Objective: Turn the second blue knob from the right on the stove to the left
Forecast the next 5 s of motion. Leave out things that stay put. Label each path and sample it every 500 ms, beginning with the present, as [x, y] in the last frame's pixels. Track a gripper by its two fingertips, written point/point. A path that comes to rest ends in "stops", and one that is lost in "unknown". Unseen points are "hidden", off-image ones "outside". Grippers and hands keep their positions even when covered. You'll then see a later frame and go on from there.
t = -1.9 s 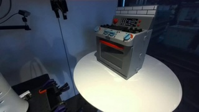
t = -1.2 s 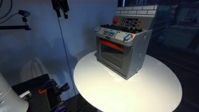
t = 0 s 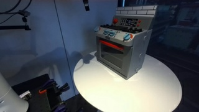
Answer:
gripper: [88, 11]/[88, 8] [94, 13]/[97, 9] [96, 16]/[101, 11] [97, 16]/[103, 10] [101, 18]/[108, 10] [105, 25]/[113, 16] [106, 30]/[113, 20] [106, 31]/[113, 21] [108, 32]/[115, 23] stops

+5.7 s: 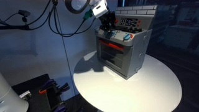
gripper: [111, 33]/[114, 29] [112, 33]/[114, 30] [112, 33]/[113, 32] [112, 33]/[113, 32] [112, 33]/[113, 32] [112, 33]/[112, 32] [112, 33]/[112, 32] [113, 33]/[112, 32] [118, 29]/[116, 24] [113, 29]/[111, 22] [103, 33]/[102, 25]

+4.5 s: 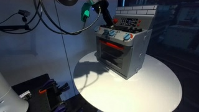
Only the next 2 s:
gripper: [114, 29]/[111, 21] [104, 32]/[103, 25] [92, 34]/[92, 28] [82, 30]/[83, 26] [79, 28]/[81, 25]

